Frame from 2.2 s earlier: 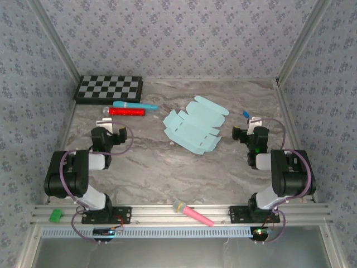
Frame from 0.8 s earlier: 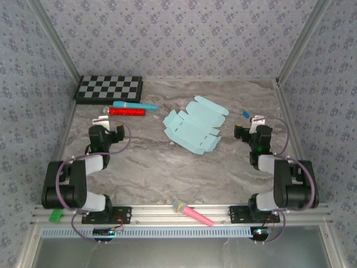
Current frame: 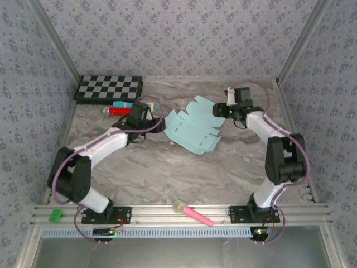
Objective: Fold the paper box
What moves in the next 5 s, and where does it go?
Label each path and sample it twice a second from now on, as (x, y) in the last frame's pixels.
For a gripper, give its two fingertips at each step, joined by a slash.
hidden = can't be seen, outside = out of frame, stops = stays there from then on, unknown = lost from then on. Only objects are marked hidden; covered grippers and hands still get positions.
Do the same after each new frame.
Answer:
light blue paper box blank: (196, 126) (196, 126) (196, 126) (198, 128) (196, 130) (192, 131) (192, 131) (192, 132) (192, 136) (191, 139) (191, 140)
robot's left gripper: (154, 123)/(162, 123) (185, 128)/(185, 128) (186, 135)/(186, 135) (181, 134)/(181, 134) (179, 125)/(180, 125) (181, 126)/(185, 126) (175, 132)/(175, 132) (175, 133)/(176, 133) (181, 127)/(183, 127) (182, 128)/(185, 128) (177, 112)/(182, 111)
robot's right gripper: (215, 110)/(226, 110) (208, 109)/(211, 109) (208, 114)/(209, 114) (214, 121)/(215, 121) (210, 138)/(212, 138) (202, 137)/(204, 137) (206, 131)/(209, 130) (207, 140)/(210, 139) (201, 151)/(203, 151) (195, 153)/(198, 152) (194, 127)/(196, 127)

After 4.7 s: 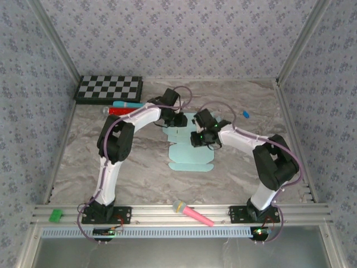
robot's left gripper: (181, 125)/(185, 125) (176, 104)/(182, 103) (170, 110)/(178, 109) (166, 110)/(175, 110) (167, 115)/(175, 114) (169, 113)/(176, 113) (172, 112)/(179, 112) (177, 112)/(183, 112) (179, 111)/(185, 111) (171, 102)/(179, 103) (153, 131)/(162, 131)
robot's right gripper: (194, 142)/(197, 142) (194, 129)/(196, 129) (193, 132)/(196, 132) stops

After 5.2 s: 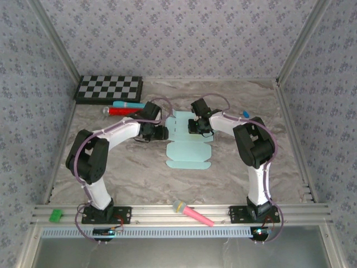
robot's left gripper: (155, 137)/(165, 136) (161, 136)/(170, 135) (165, 137)/(172, 136) (168, 136)/(174, 136) (172, 136)/(178, 136) (175, 135)/(181, 134) (169, 130)/(176, 130) (168, 143)/(168, 143) (171, 147)/(172, 147) (168, 149)/(168, 149) (163, 147)/(163, 147)
robot's right gripper: (192, 131)/(194, 131) (192, 131)/(194, 131) (192, 131)/(194, 131) (192, 131)/(194, 131) (192, 131)/(194, 131) (192, 131)/(194, 131) (192, 132)/(194, 132) (191, 123)/(194, 123) (191, 128)/(194, 128) (191, 131)/(194, 131) (192, 132)/(196, 132)

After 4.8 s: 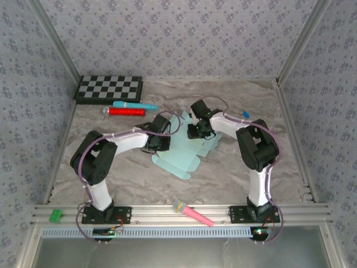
light blue paper box blank: (185, 144) (185, 144) (185, 144) (185, 144) (185, 144) (185, 145) (185, 145) (187, 138) (188, 133) (187, 132) (185, 132)
robot's right gripper: (191, 136)/(194, 136) (195, 119)/(202, 118) (199, 120)/(207, 118) (198, 122)/(205, 120) (197, 123)/(203, 121) (198, 123)/(201, 122) (199, 123)/(200, 122) (200, 117)/(200, 117) (199, 110)/(199, 110) (194, 109)/(194, 108) (189, 113)/(189, 113)

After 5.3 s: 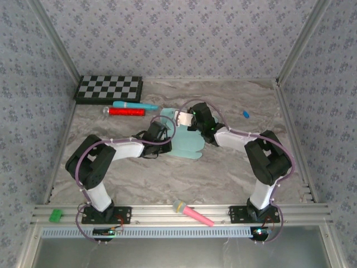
robot's left gripper: (169, 146)/(169, 146) (163, 141)/(168, 140) (135, 125)/(143, 123) (133, 116)/(143, 114) (145, 114)/(155, 112) (152, 120)/(160, 119) (159, 124)/(165, 126) (161, 121)/(167, 124) (163, 120)/(168, 122) (165, 118)/(168, 119) (165, 118)/(167, 119)

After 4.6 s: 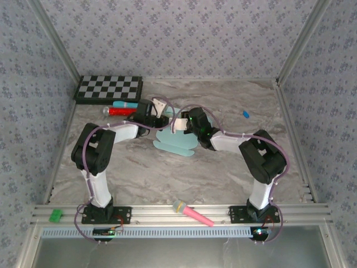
light blue paper box blank: (181, 131) (180, 130) (180, 130) (179, 131) (175, 132) stops
robot's left gripper: (165, 118)/(168, 119) (165, 118)/(167, 119) (166, 118)/(166, 118) (165, 119)/(165, 119) (160, 121)/(160, 121) (157, 124)/(157, 124) stops
robot's right gripper: (182, 115)/(182, 115) (182, 115)/(182, 115) (181, 115)/(181, 115) (180, 119)/(181, 111) (180, 119)/(185, 107) (190, 118)/(199, 111) (197, 116)/(200, 115) (196, 117)/(197, 116) (193, 120)/(194, 120) (191, 118)/(192, 118) (200, 116)/(203, 116)

